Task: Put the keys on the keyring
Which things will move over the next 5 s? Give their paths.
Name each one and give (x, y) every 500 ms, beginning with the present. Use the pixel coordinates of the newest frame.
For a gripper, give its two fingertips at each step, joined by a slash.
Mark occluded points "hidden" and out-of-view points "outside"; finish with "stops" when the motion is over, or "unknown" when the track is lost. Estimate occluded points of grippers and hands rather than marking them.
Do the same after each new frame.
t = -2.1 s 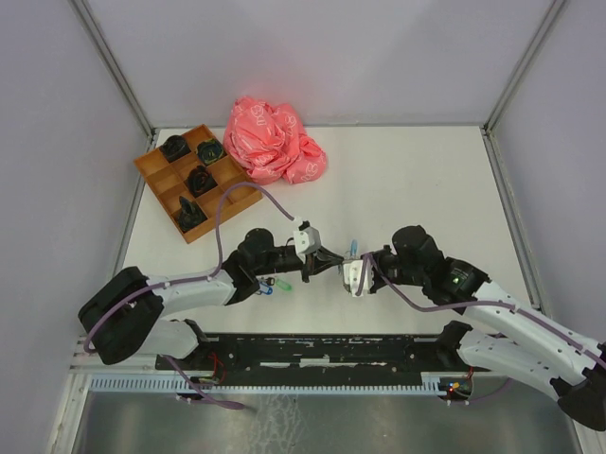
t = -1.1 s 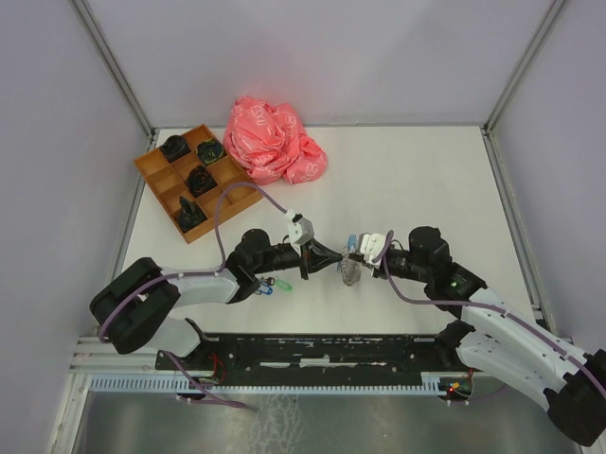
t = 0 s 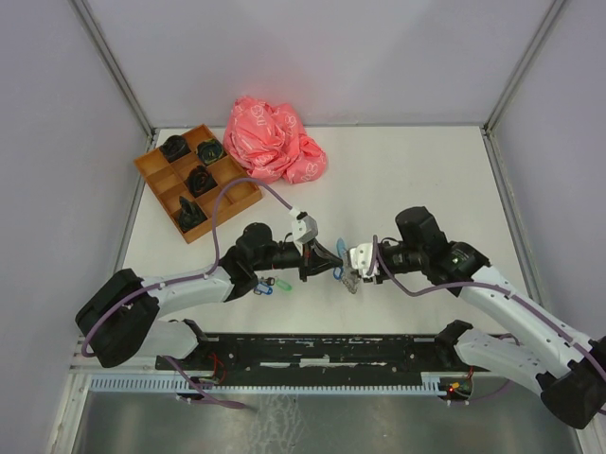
key with blue tag: (338, 271) (337, 271) (335, 271) (335, 270) (335, 266) (335, 261) (335, 257) (335, 251) (336, 248) (335, 253) (335, 258)
robot's left gripper: (343, 263)/(343, 263) (343, 264)/(343, 264) (343, 264)/(343, 264) (341, 260)/(341, 260) (334, 261)/(334, 261) (336, 265)/(336, 265) (327, 252)/(328, 255) (326, 242)/(330, 246) (328, 242)/(334, 249) (327, 241)/(332, 250) (330, 253)/(331, 259)
robot's right gripper: (351, 272)/(350, 261) (348, 272)/(348, 263) (346, 268)/(346, 265) (345, 265)/(345, 265) (346, 257)/(346, 257) (344, 250)/(344, 250) (345, 253)/(345, 253) (344, 247)/(344, 247) (345, 243)/(345, 243) (345, 250)/(345, 250) (345, 255)/(345, 255)

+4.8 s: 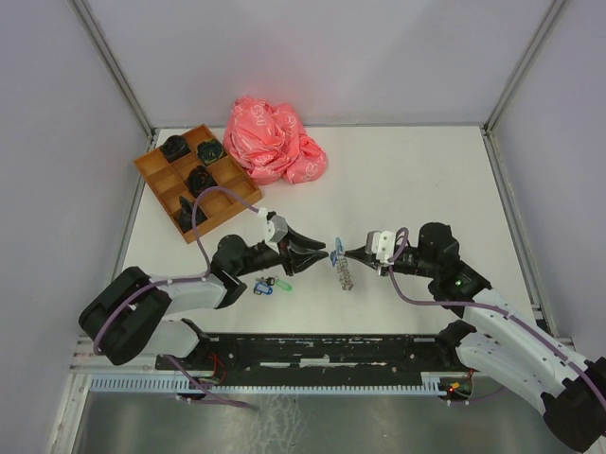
keyring with light blue handle and metal rings: (343, 265) (341, 270) (340, 271) (342, 272) (345, 277) (346, 271) (343, 269) (340, 269) (340, 268) (341, 269) (345, 265)
key with blue tag: (334, 256) (336, 261) (341, 264) (341, 265) (341, 270) (344, 266) (345, 263) (341, 261) (339, 261) (342, 263) (342, 266)
robot's left gripper: (326, 246)/(328, 253) (333, 251)/(334, 257) (336, 255)/(336, 256) (337, 257)/(337, 257) (343, 265)/(343, 265) (339, 266)/(339, 266) (330, 263)/(331, 269) (328, 246)/(331, 256) (333, 251)/(336, 262) (338, 252)/(340, 260) (340, 256)/(340, 256)

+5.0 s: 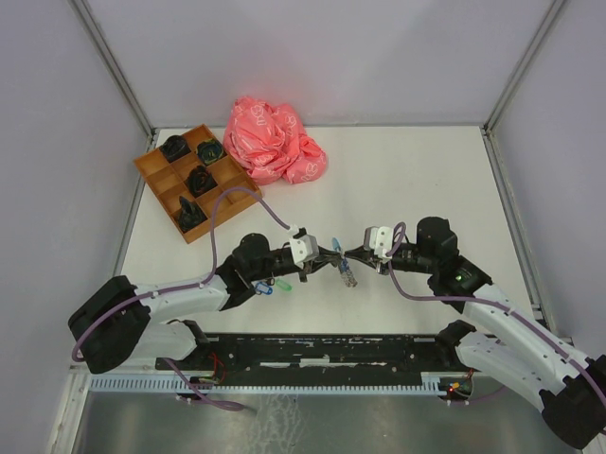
keyring with light blue handle and metal rings: (345, 265) (340, 270) (335, 277) (342, 281) (343, 278) (340, 275) (343, 274) (343, 274) (342, 275) (345, 279) (350, 285)
robot's left gripper: (340, 255)/(340, 255) (340, 259)/(340, 259) (343, 263)/(343, 263) (343, 265)/(343, 265) (341, 263)/(341, 263) (339, 265)/(339, 265) (340, 262)/(340, 262) (339, 264)/(339, 264) (344, 264)/(344, 264) stops
robot's right gripper: (345, 253)/(345, 253) (346, 260)/(346, 257) (346, 262)/(346, 259) (347, 265)/(347, 263) (347, 263)/(347, 263) (344, 260)/(344, 260) (344, 258)/(344, 258) (347, 263)/(347, 261) (349, 267)/(349, 264) stops

